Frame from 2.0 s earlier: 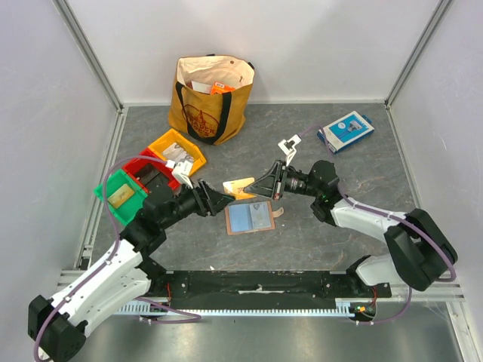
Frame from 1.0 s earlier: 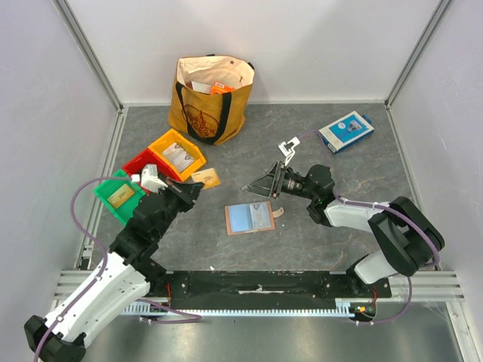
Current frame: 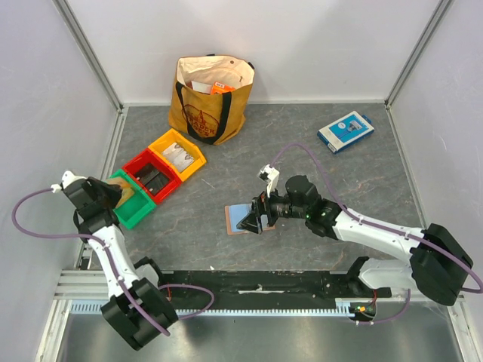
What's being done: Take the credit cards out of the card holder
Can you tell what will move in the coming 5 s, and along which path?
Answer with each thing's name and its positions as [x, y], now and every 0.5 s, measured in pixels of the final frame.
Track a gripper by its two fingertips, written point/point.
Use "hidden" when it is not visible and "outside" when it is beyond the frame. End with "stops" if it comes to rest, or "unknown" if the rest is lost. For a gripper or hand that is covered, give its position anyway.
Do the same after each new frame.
gold credit card: [121, 189] [123, 195] [129, 198] [132, 203] [133, 207] [133, 207] hidden [133, 207] stops
robot's left gripper: [117, 187]/[117, 187] [122, 193]/[122, 193] [129, 197]/[129, 197] [126, 209]/[131, 200] [112, 201]/[123, 184] [163, 185]/[177, 176] [213, 204]/[225, 202] [230, 216]/[239, 216] [228, 226]/[232, 226] stops
robot's right gripper: [238, 225]/[249, 212] [240, 225]/[251, 211] [240, 226]/[251, 212] [240, 226]/[252, 211] [242, 218]/[257, 205] [256, 215]/[275, 207] [257, 214]/[270, 211] [262, 215]/[271, 213] [260, 216]/[268, 215] [261, 215]/[269, 214] [261, 217]/[266, 216]

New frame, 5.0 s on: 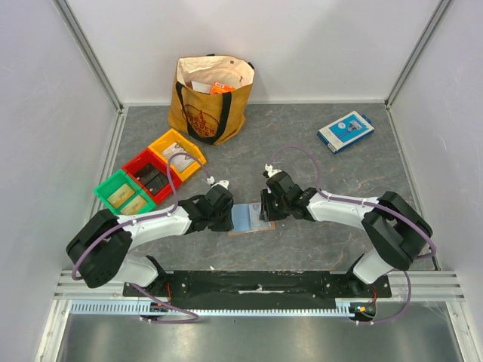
white credit card: [260, 216] [256, 215] [248, 215] [242, 218] [242, 218] [242, 218] [244, 218] [250, 217] [259, 214] [264, 209] [267, 202]
robot's left gripper: [230, 227]/[232, 227] [231, 227]/[233, 227] [232, 228]/[234, 228] [224, 228]/[227, 227] [236, 216]/[236, 216] [236, 221]/[236, 221] [236, 221]/[236, 221] [236, 221]/[236, 221] [228, 222]/[228, 222] [231, 201]/[251, 207] [251, 196]/[267, 218]
robot's right gripper: [261, 217]/[266, 216] [258, 216]/[262, 215] [244, 217]/[250, 216] [240, 214]/[248, 212] [248, 203]/[253, 203] [249, 213]/[253, 214] [251, 216]/[251, 216] [258, 216]/[258, 216] [268, 212]/[268, 212] [271, 205]/[271, 205] [273, 203]/[273, 203]

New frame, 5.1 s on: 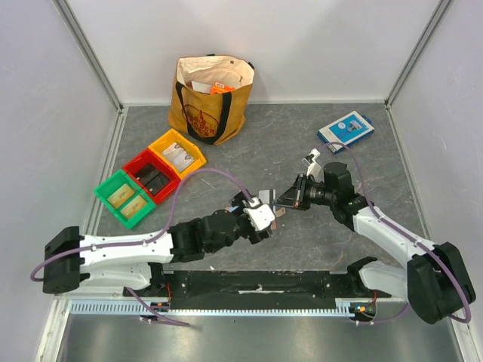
white credit card: [267, 201] [268, 200] [268, 199] [257, 190] [259, 196] [263, 201] [265, 202] [258, 196] [220, 175] [188, 162] [181, 157]
robot's left gripper: [257, 196]/[271, 220] [271, 203]/[278, 219] [272, 206]/[272, 206] [254, 193]/[254, 193] [250, 196]/[250, 196] [259, 200]/[260, 200] [255, 202]/[259, 205] [254, 203]/[254, 203] [212, 176]/[212, 176] [186, 163]/[186, 163] [185, 155]/[185, 155]
robot's right gripper: [273, 202]/[273, 202] [274, 201]/[274, 201] [276, 199]/[276, 199] [278, 192]/[288, 193] [274, 196]/[283, 190] [272, 195]/[272, 195] [272, 194]/[272, 194] [272, 194]/[272, 193] [274, 197]/[283, 189] [274, 204]/[287, 193] [275, 204]/[289, 193]

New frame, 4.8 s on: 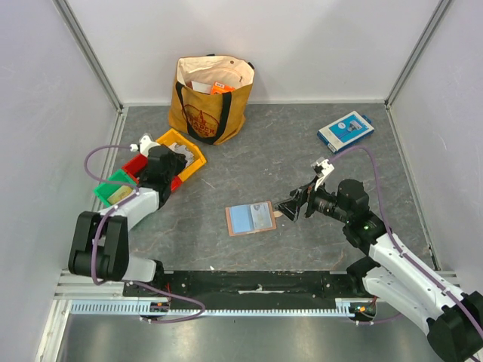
robot's left gripper: [183, 156]/[183, 156] [187, 158]/[187, 157] [181, 166]/[189, 159] [176, 158]/[191, 148] [227, 186]/[245, 186] [236, 212]/[247, 214] [233, 221]/[238, 222] stops
robot's right gripper: [275, 205]/[288, 193] [275, 204]/[290, 193] [276, 204]/[290, 192] [276, 202]/[291, 191] [272, 209]/[287, 203] [263, 214]/[276, 211] [264, 216]/[271, 215] [267, 219]/[270, 219] [263, 215]/[268, 214] [261, 215]/[267, 214] [262, 210]/[273, 208]

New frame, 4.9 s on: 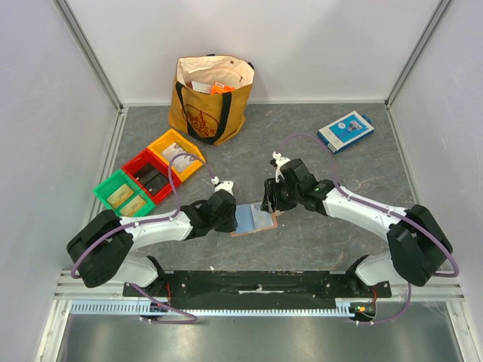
white credit card: [262, 216] [262, 216] [261, 215] [256, 213] [250, 215] [244, 217] [245, 217] [245, 217] [245, 217] [251, 216] [260, 212]
robot's right gripper: [262, 208]/[273, 205] [264, 216]/[272, 215] [265, 217]/[269, 217] [254, 214]/[258, 213] [246, 220]/[252, 217] [252, 205]/[265, 201] [250, 205]/[260, 202] [253, 211]/[258, 211] [251, 215]/[252, 215] [257, 214]/[257, 214] [267, 209]/[267, 209]

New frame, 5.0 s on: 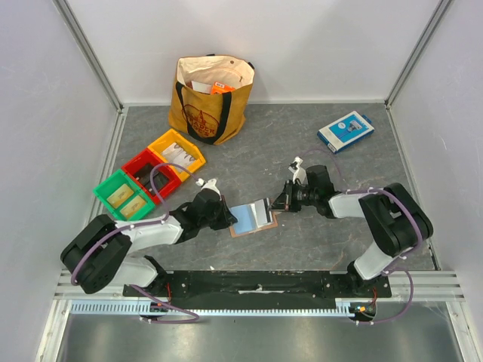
white credit card: [261, 212] [267, 203] [271, 196] [274, 195] [273, 194] [263, 185] [268, 199] [269, 198] [269, 198] [239, 186] [197, 169]
robot's left gripper: [236, 220]/[236, 220] [231, 210]/[250, 213] [258, 206]/[272, 230] [271, 197]/[277, 208] [270, 201]/[270, 201] [255, 189]/[255, 189] [264, 204]/[264, 204] [261, 202]/[265, 206] [262, 203]/[263, 204] [252, 196]/[252, 196] [200, 174]/[200, 174]
robot's right gripper: [269, 208]/[269, 208] [274, 200]/[274, 200] [278, 195]/[278, 195] [280, 196]/[280, 196] [282, 194]/[285, 194] [282, 193]/[290, 188] [276, 199]/[279, 192] [276, 194]/[276, 194] [276, 193]/[276, 193] [278, 193]/[282, 189] [281, 192]/[295, 187]

